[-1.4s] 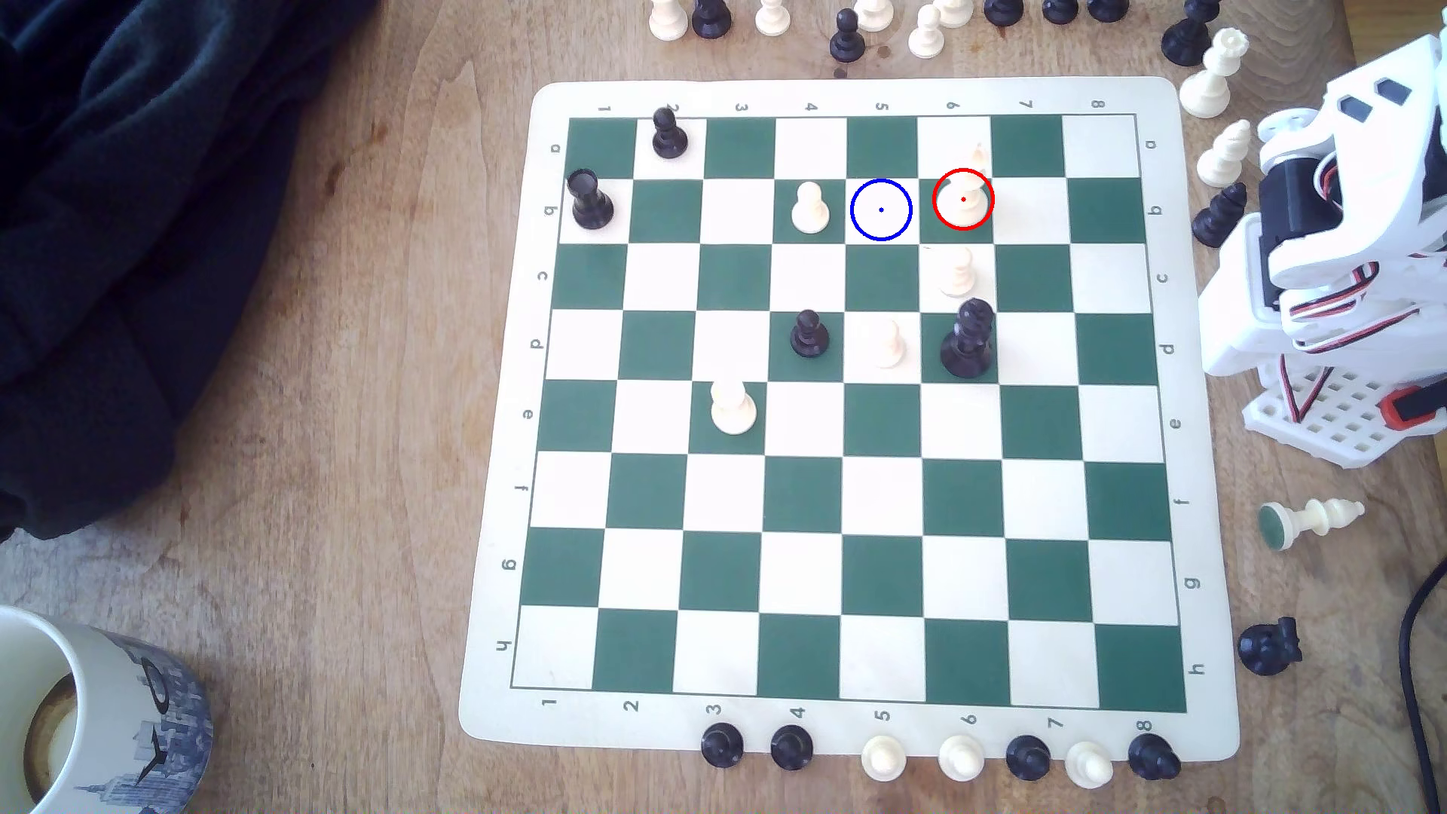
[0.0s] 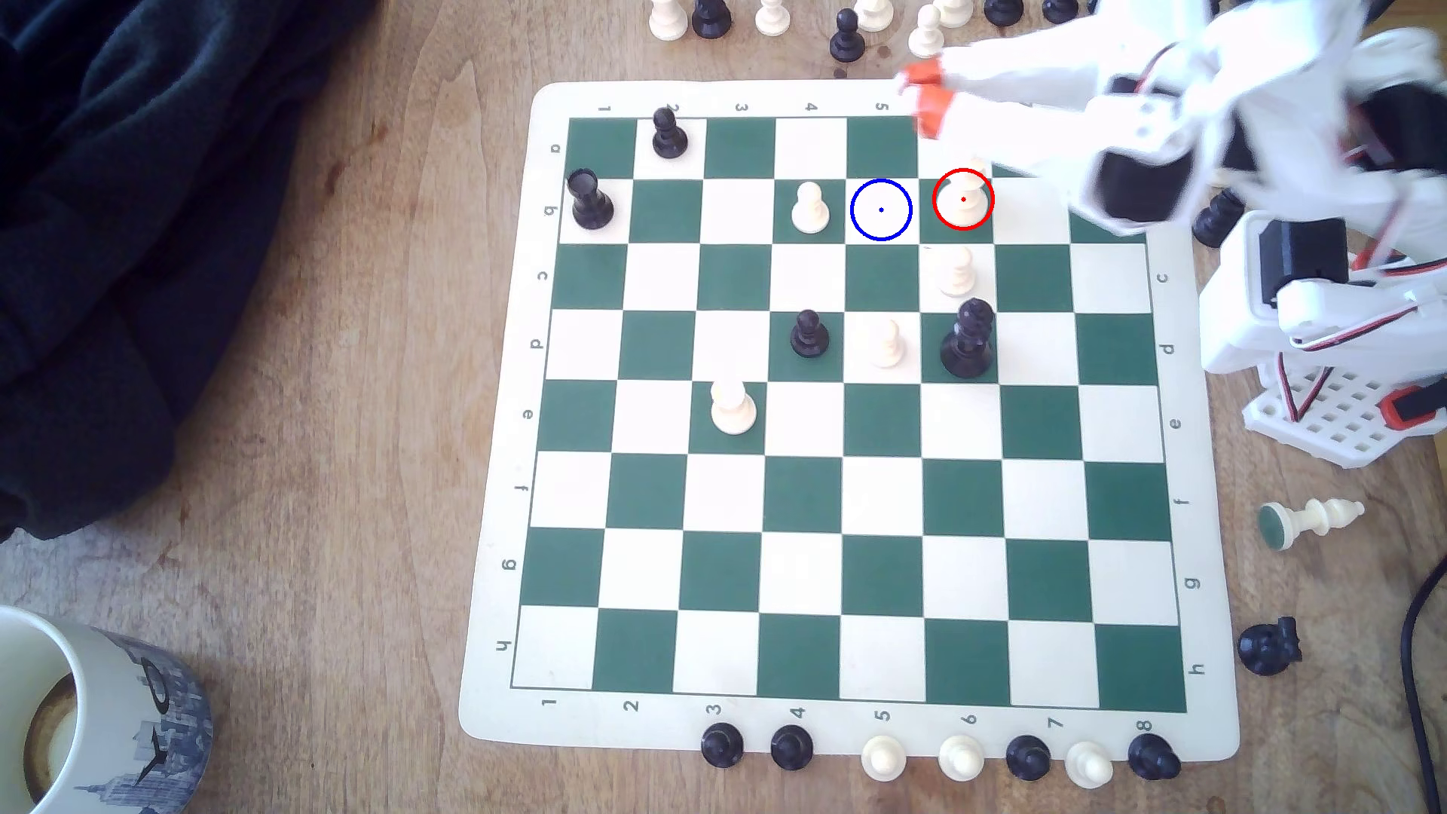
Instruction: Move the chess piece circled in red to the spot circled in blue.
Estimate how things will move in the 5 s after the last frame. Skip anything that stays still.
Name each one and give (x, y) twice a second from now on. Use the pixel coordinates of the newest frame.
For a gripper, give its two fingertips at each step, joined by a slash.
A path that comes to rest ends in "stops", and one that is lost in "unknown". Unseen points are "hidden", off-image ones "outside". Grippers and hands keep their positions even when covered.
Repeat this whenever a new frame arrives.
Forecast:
white chess king: (968, 188) (968, 188) (968, 188) (968, 188) (968, 188) (968, 188) (968, 188) (959, 184) (936, 175) (913, 166) (896, 167)
gripper: (902, 126)/(902, 126) (1014, 100)/(1014, 100) (1027, 85)/(1046, 70) (1009, 151)/(1041, 121) (989, 186)/(1015, 155) (979, 203)/(1001, 178) (954, 191)/(971, 171) (947, 180)/(960, 164) (953, 178)/(963, 167) (913, 149)/(921, 137) (869, 173)/(877, 162)

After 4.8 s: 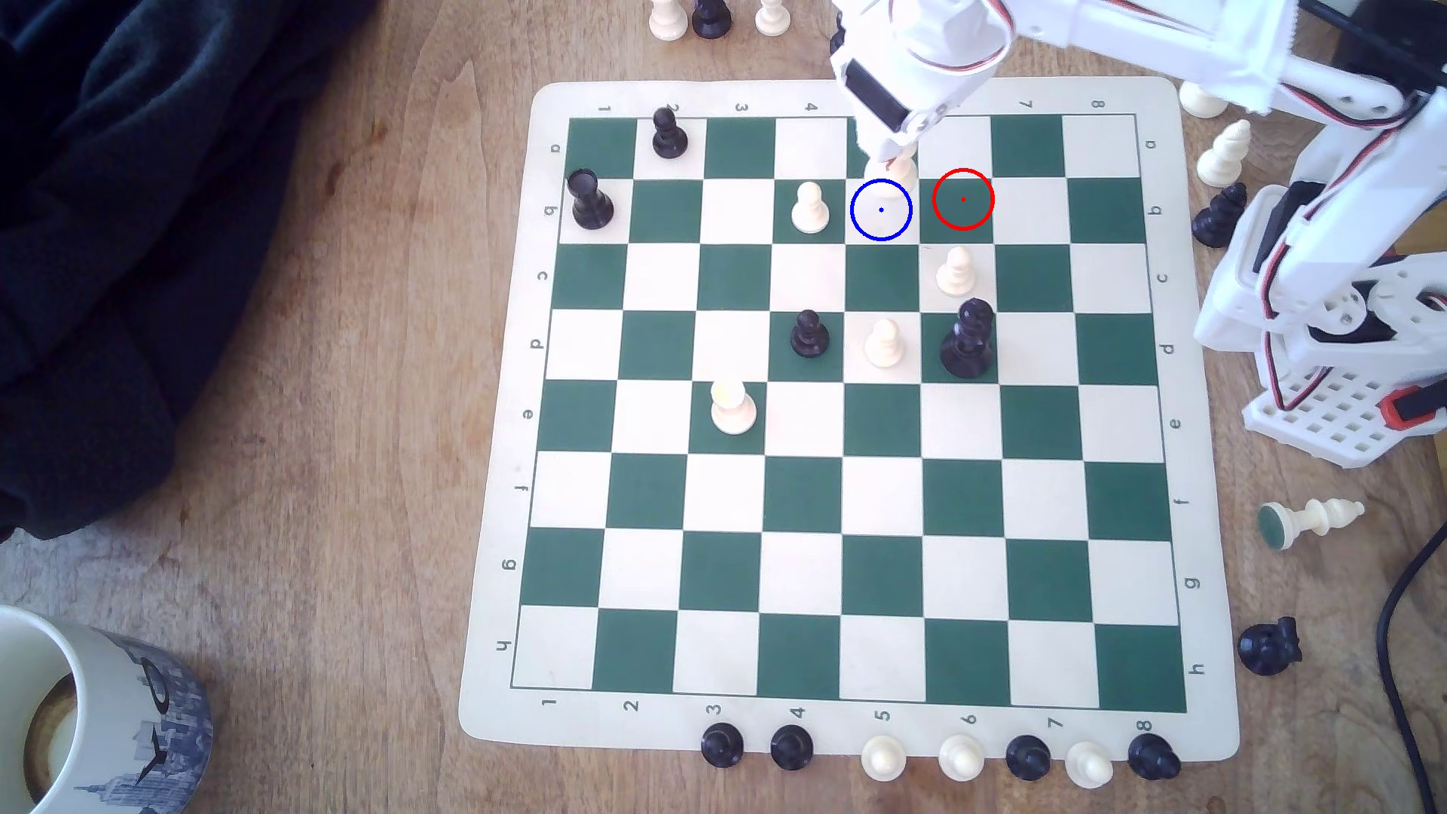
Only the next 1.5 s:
white chess king: (900, 161) (891, 176) (882, 192) (882, 192)
gripper: (880, 162)/(888, 150) (863, 184)/(871, 172) stops

